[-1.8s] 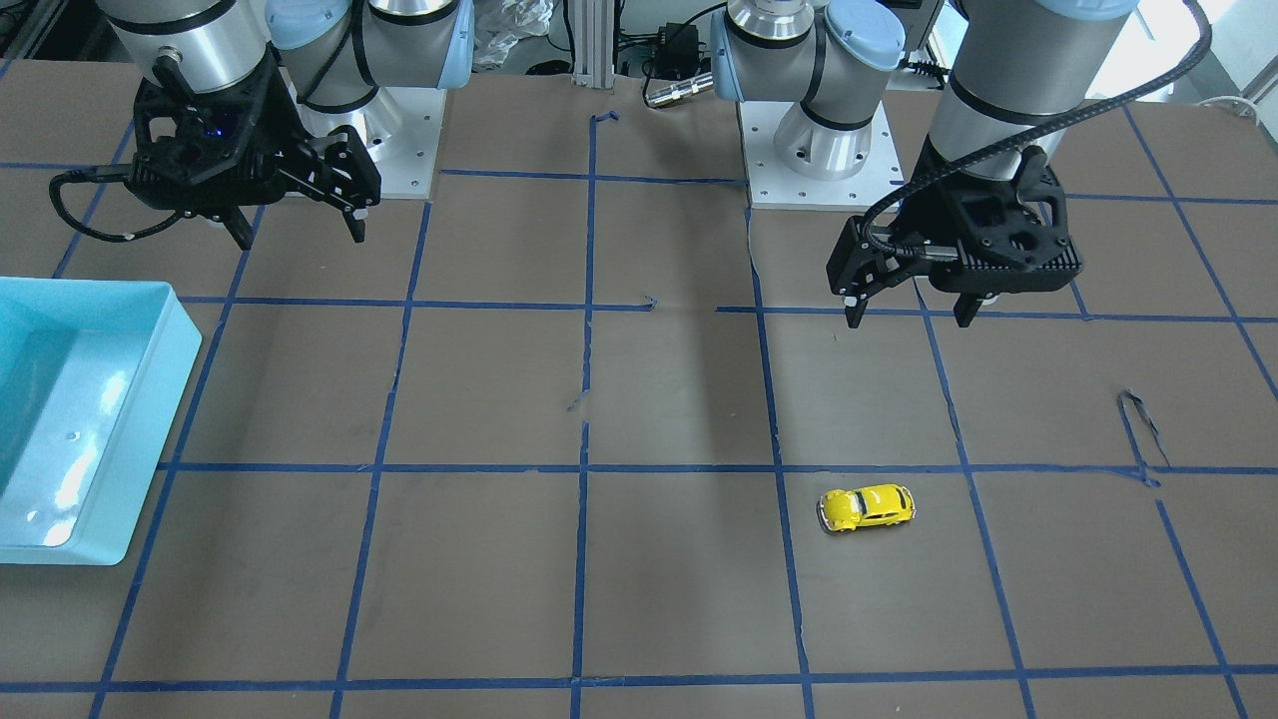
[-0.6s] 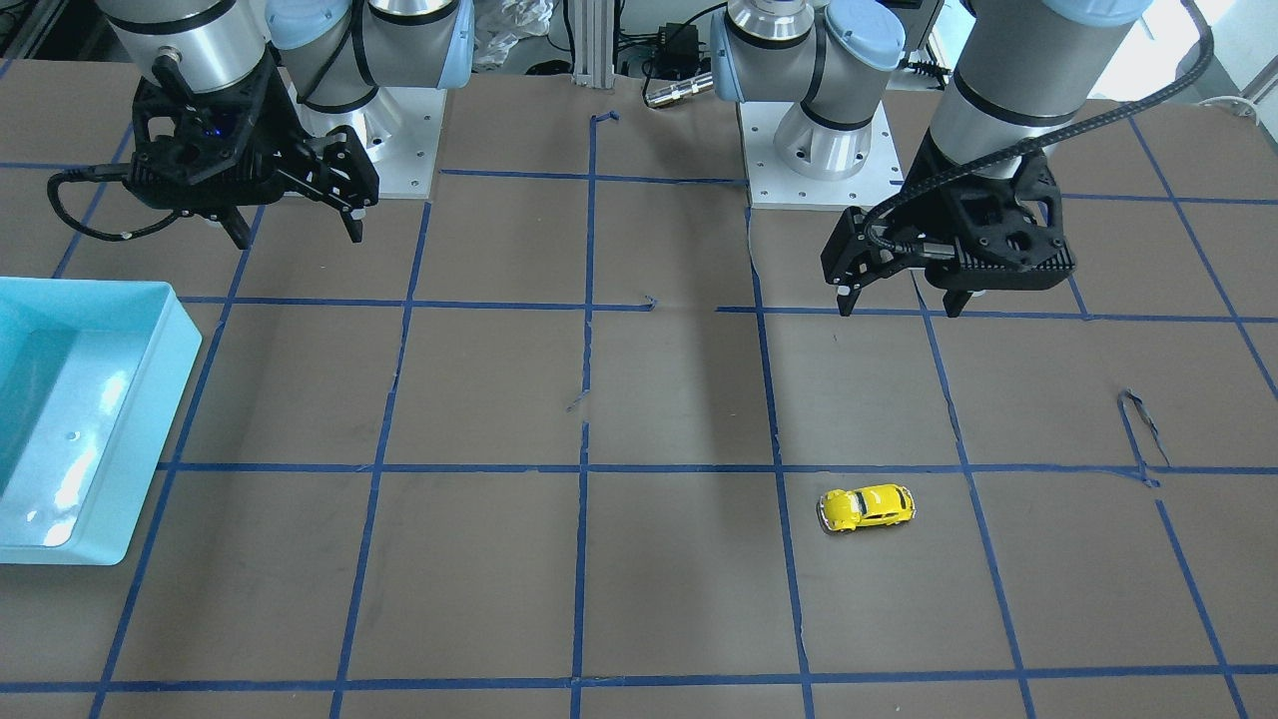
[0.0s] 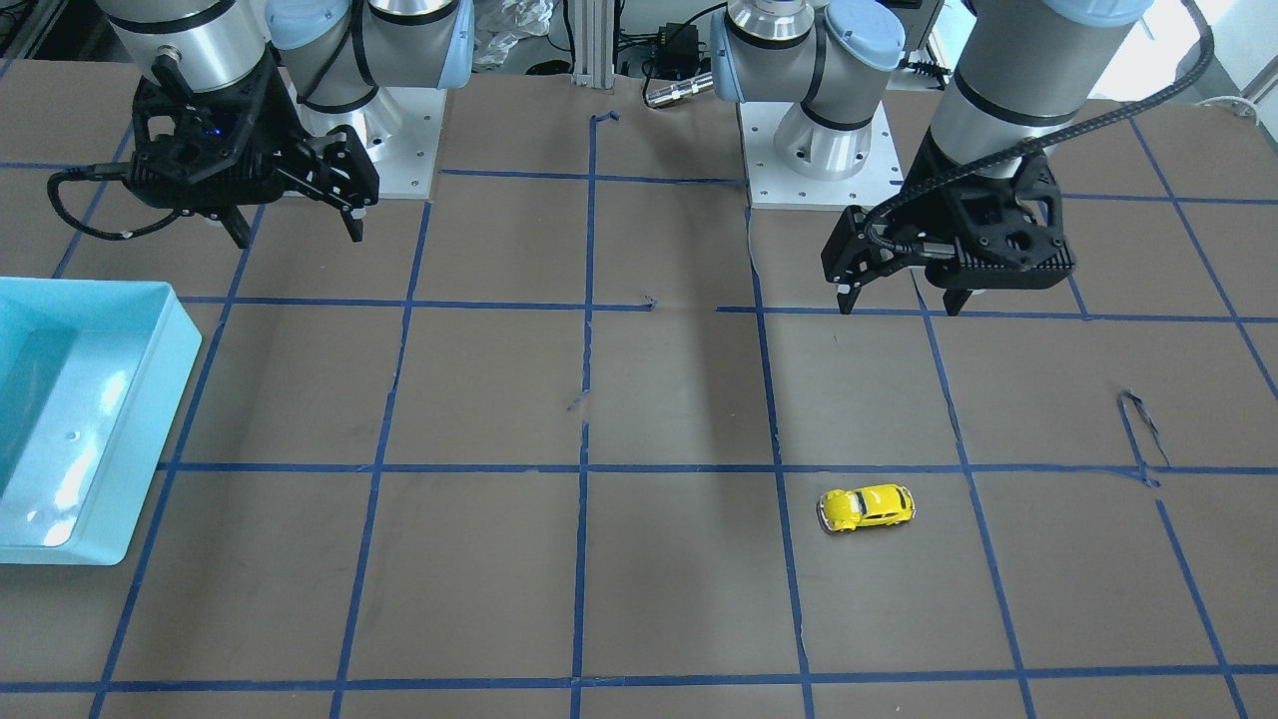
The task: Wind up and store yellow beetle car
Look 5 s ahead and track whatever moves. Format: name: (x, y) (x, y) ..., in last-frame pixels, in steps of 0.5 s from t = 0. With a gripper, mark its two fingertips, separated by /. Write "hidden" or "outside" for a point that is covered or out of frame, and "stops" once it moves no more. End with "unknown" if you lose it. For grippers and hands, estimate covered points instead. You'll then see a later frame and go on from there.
robot's left gripper: (943, 307)/(846, 307) (943, 305)/(846, 305) (946, 306)/(850, 305) (949, 307)/(853, 306) (949, 307)/(853, 306) (950, 306)/(854, 305) (951, 305)/(854, 304) (951, 305)/(855, 304) (953, 305)/(856, 304) (958, 336)/(858, 318) (932, 409)/(850, 357)

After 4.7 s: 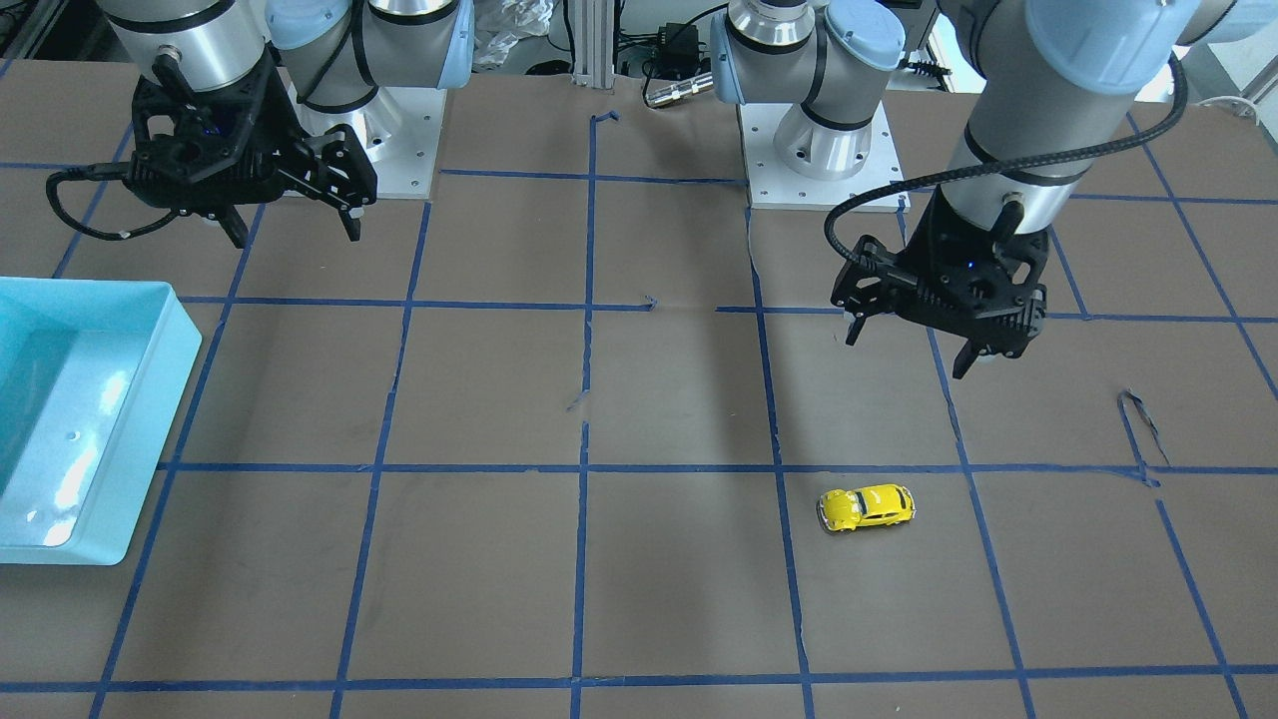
yellow beetle car: (867, 507) (867, 507) (867, 507) (867, 507) (867, 507) (867, 507) (868, 507) (876, 507) (896, 506) (913, 504) (928, 501)
robot's left gripper: (951, 367)/(854, 338) (925, 432)/(859, 366) (919, 495)/(899, 418) (918, 531)/(901, 462) (897, 529)/(879, 465) (882, 532)/(864, 470) (870, 524)/(859, 484) (873, 521)/(867, 489) (899, 522)/(891, 489) (915, 520)/(907, 488) (930, 517)/(922, 485)

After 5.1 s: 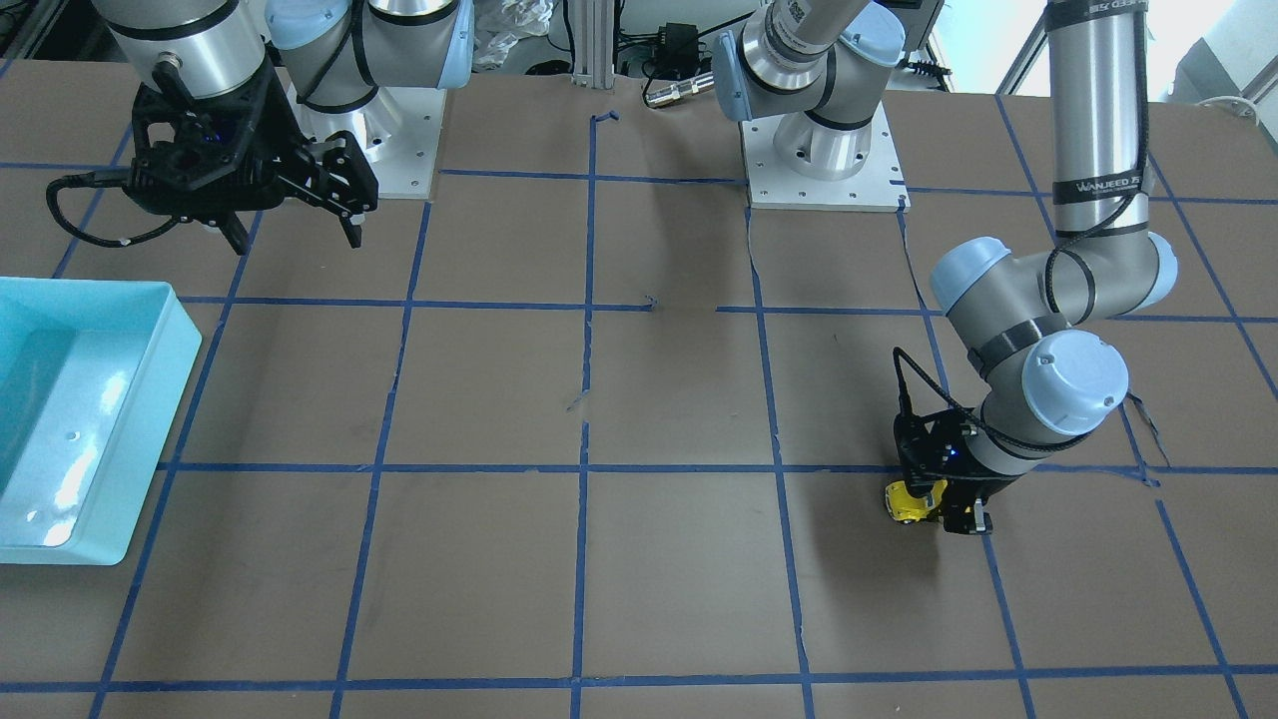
yellow beetle car: (931, 501) (938, 500) (945, 499) (803, 502) (622, 506) (446, 510) (272, 515) (233, 515) stops
robot's left gripper: (932, 517)/(924, 484) (948, 515)/(940, 483) (959, 515)/(950, 482) (973, 530)/(953, 463) (976, 531)/(956, 463) (980, 532)/(958, 464) (976, 531)/(949, 463) (989, 504)/(938, 441) (973, 445)/(894, 402) (953, 346)/(861, 331) (954, 277)/(863, 279)
robot's right gripper: (353, 241)/(250, 247) (351, 241)/(249, 247) (351, 242)/(249, 249) (350, 244)/(247, 250) (351, 245)/(248, 251) (345, 251)/(243, 256) (313, 277)/(208, 280) (287, 335)/(187, 371) (237, 378)/(163, 444) (238, 445)/(184, 519) (240, 468)/(200, 543)

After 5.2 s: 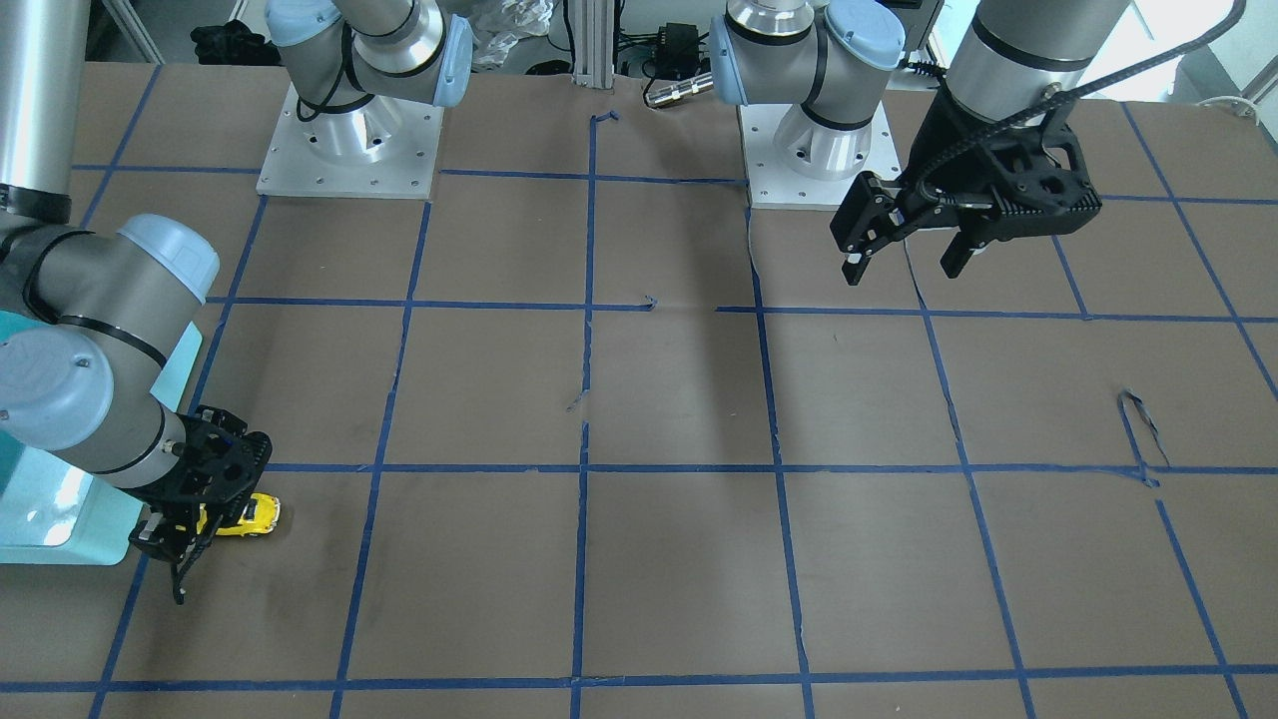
yellow beetle car: (228, 515) (230, 515) (233, 514) (236, 513) (169, 476) (99, 438) (30, 400) (42, 409) (58, 421) (65, 425) (73, 428)
robot's right gripper: (241, 464)/(204, 538) (243, 456)/(208, 528) (242, 465)/(210, 535) (242, 481)/(221, 529) (212, 500)/(193, 538) (143, 438)/(118, 479) (24, 382)/(4, 423) (20, 406)/(7, 444) (52, 406)/(40, 442) (74, 393)/(57, 445) (15, 356)/outside

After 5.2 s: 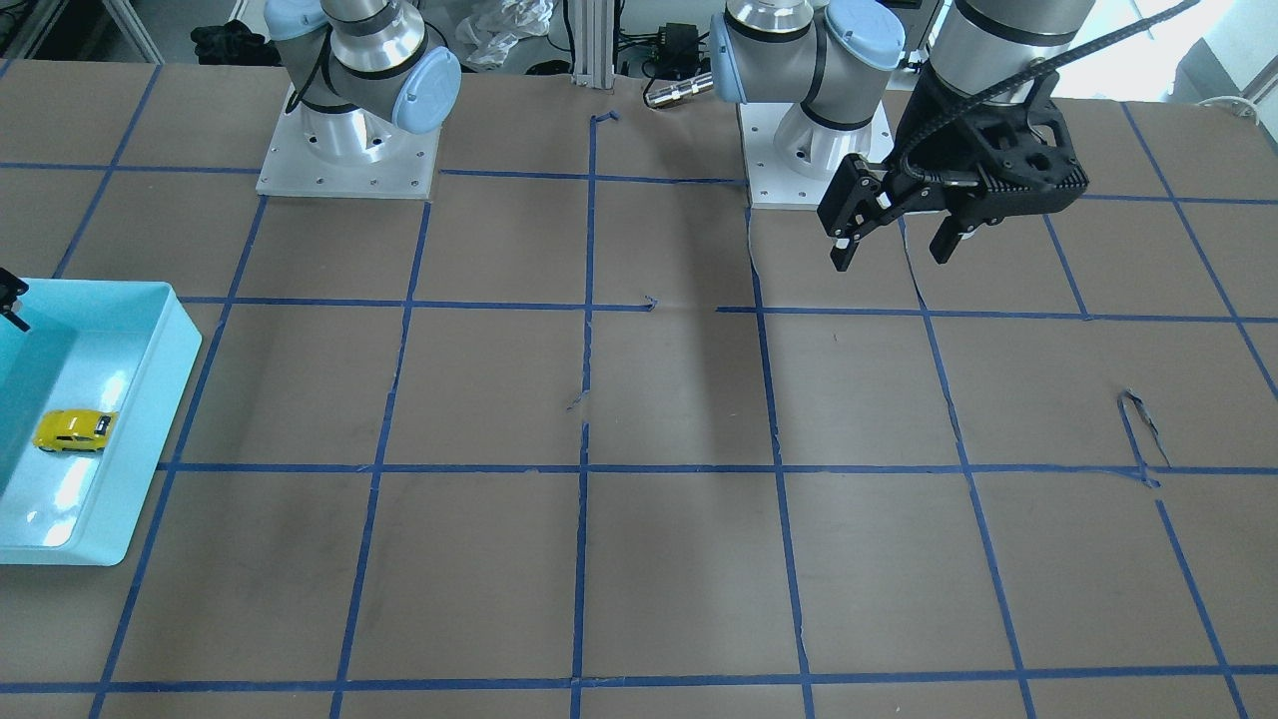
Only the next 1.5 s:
robot's right gripper: (20, 329)/outside (106, 306)/outside (214, 309)/(112, 294) (351, 271)/(251, 262)

